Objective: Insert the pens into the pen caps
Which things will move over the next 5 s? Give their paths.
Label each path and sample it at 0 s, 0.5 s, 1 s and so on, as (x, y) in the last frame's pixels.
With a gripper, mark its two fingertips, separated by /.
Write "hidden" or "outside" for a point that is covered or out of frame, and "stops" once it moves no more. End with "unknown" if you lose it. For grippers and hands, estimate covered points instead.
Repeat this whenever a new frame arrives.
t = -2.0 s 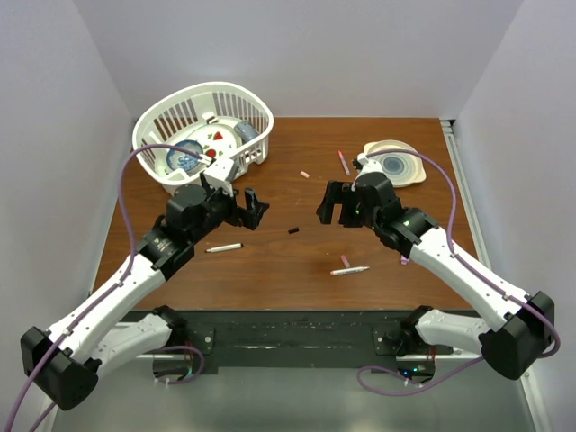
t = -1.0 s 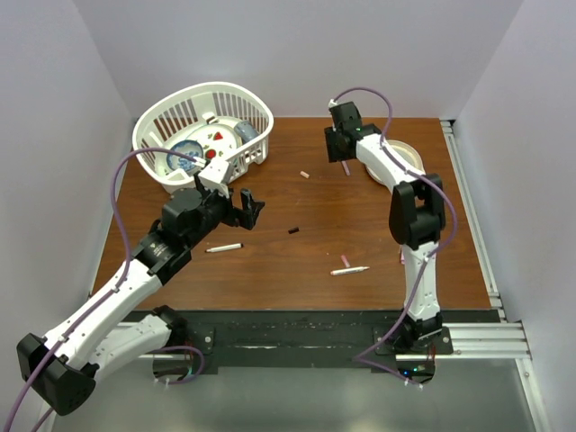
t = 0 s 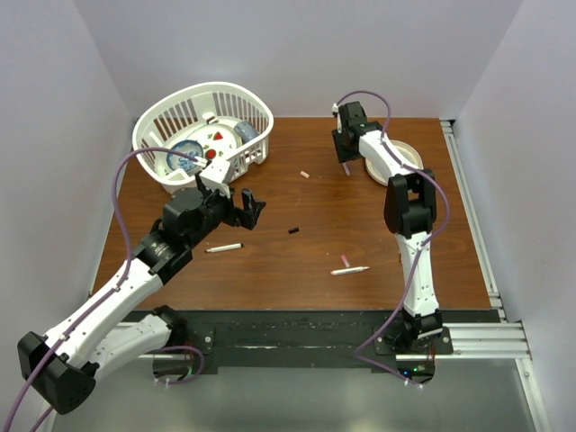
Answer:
pink pen with red tip: (344, 163) (344, 163) (341, 171) (295, 183) (275, 198) (276, 203) (277, 207) (275, 206) (274, 209) (271, 218) (273, 224)
robot's left gripper: (235, 190)/(264, 202) (235, 189)/(264, 201) (240, 193)/(265, 204) (251, 198)/(271, 205) (264, 193)/(277, 197) (276, 195)/(276, 195) (280, 202)/(280, 202) (277, 204)/(277, 204) (275, 206)/(275, 206) (272, 213)/(272, 213) (275, 219)/(275, 220)
robot's right gripper: (344, 160)/(353, 158) (343, 168)/(350, 166) (342, 174)/(343, 174) (295, 185)/(296, 185) (278, 208)/(278, 208) (274, 210)/(275, 210) (271, 222)/(274, 219) (269, 224)/(271, 222) (269, 228)/(274, 224) (277, 218)/(285, 211) (269, 210)/(275, 207)

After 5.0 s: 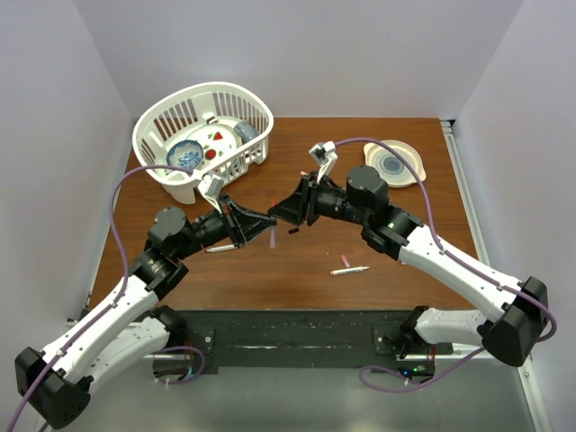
pink pen with red tip: (273, 224) (270, 218) (268, 216) (259, 210) (233, 213) (229, 212) stops
robot's left gripper: (275, 220)/(275, 220) (274, 220)/(279, 226) (278, 229)/(279, 230) (268, 224)/(269, 225) (238, 224)/(240, 225) (233, 222)/(235, 223) stops
robot's right gripper: (269, 210)/(274, 207) (270, 205)/(271, 205) (268, 201)/(269, 200) (280, 217)/(290, 211) (331, 240)/(345, 239) (341, 248)/(354, 247) (347, 244)/(358, 252) (344, 248)/(352, 260) (347, 252)/(357, 264) stops

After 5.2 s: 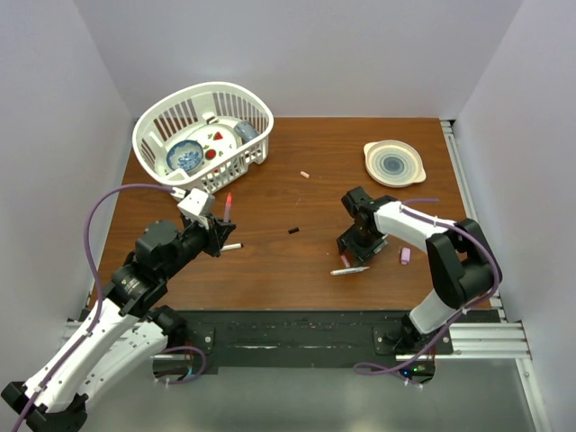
pink pen with red tip: (227, 213) (227, 213) (227, 213) (216, 210) (213, 209) stops
translucent pink pen cap: (346, 261) (343, 259) (321, 239) hidden hidden hidden hidden (323, 247) stops
robot's left gripper: (232, 223)/(234, 224) (232, 223)/(234, 224) (232, 223)/(234, 224) (220, 217)/(222, 218) stops
robot's right gripper: (342, 252)/(354, 265) (342, 255)/(351, 263) (318, 233)/(329, 232) (322, 252)/(327, 242) (323, 253)/(325, 242) (321, 253)/(323, 242) (320, 255)/(322, 240) (311, 248)/(316, 232) (311, 213)/(329, 213) (328, 236)/(339, 243) (326, 242)/(334, 247)

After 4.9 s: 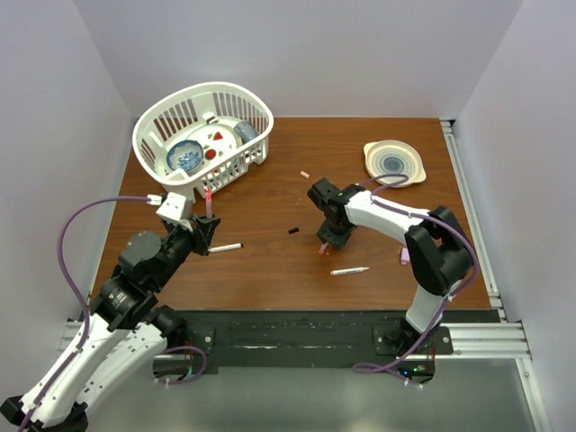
pink pen with red tip: (209, 209) (209, 209) (228, 214) (262, 222) (271, 222) (271, 221) (270, 223) (270, 224) (269, 226) (270, 230) (270, 233)
translucent pink pen cap: (323, 247) (325, 249) (321, 236) (307, 208) (291, 200) (282, 199) (276, 198) (275, 197) (272, 204) (275, 208) (275, 212)
robot's left gripper: (216, 216)/(219, 217) (216, 216)/(218, 217) (231, 223)/(233, 224) (271, 237)/(272, 238) (280, 238)/(280, 239) (280, 239)/(281, 240) (278, 240)/(279, 241) (278, 241)/(279, 242) (277, 243)/(278, 244) (276, 247)/(277, 248) (276, 249)/(277, 250)
robot's right gripper: (327, 242)/(335, 247) (324, 244)/(332, 249) (331, 243)/(331, 244) (304, 193)/(304, 193) (292, 188)/(293, 188) (281, 192)/(282, 192) (277, 189)/(277, 189) (276, 187)/(276, 187) (272, 194)/(272, 194) (274, 202)/(275, 201) (274, 205)/(275, 204)

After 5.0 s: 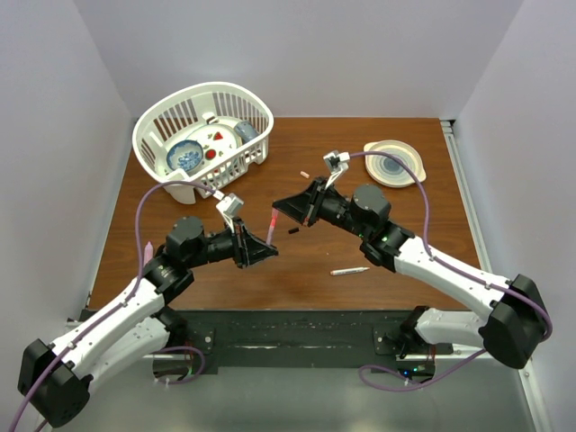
pink pen with red tip: (270, 233) (271, 232) (274, 234) (274, 232) (271, 228) (259, 235) (282, 235) (308, 234) (318, 232) stops
translucent pink pen cap: (275, 212) (273, 218) (277, 221) (278, 221) (275, 216) (263, 216) (284, 218) (308, 218) (317, 217) stops
robot's left gripper: (276, 249)/(277, 250) (276, 246)/(277, 247) (278, 246)/(279, 247) (277, 245)/(278, 246) (274, 242)/(275, 243) (268, 228)/(272, 232) (249, 219)/(266, 231) (219, 213)/(246, 219) (210, 211)/(239, 216) (204, 209)/(234, 212) (193, 219)/(211, 199)
robot's right gripper: (274, 204)/(275, 204) (273, 209)/(273, 209) (277, 214)/(278, 214) (278, 217)/(279, 217) (273, 214)/(274, 214) (264, 206)/(265, 206) (298, 202)/(299, 202) (318, 216)/(319, 216) (316, 212)/(320, 212) (314, 203)/(324, 204) (311, 198)/(338, 199)

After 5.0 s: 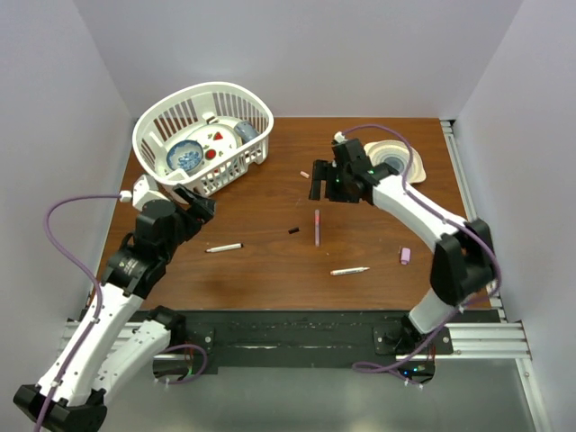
white pen with black tip: (224, 247) (224, 247) (224, 247) (224, 247) (223, 251) (221, 259) (223, 253) (223, 253) (223, 253) (221, 255) (239, 242)
robot's left gripper: (193, 219)/(213, 200) (208, 243)/(214, 219) (217, 252)/(218, 234) (217, 256)/(219, 240) (217, 259)/(218, 250) (214, 258)/(214, 258) (223, 238)/(223, 238) (216, 256)/(225, 248) (222, 263)/(230, 255) (225, 263)/(225, 263) (244, 248)/(244, 248)
robot's right gripper: (311, 197)/(337, 199) (311, 215)/(336, 214) (296, 228)/(320, 224) (296, 228)/(319, 224) (296, 228)/(319, 225) (294, 230)/(318, 227) (285, 237)/(306, 235) (283, 235)/(305, 234) (288, 231)/(310, 228) (289, 233)/(310, 230) (278, 234)/(298, 236)

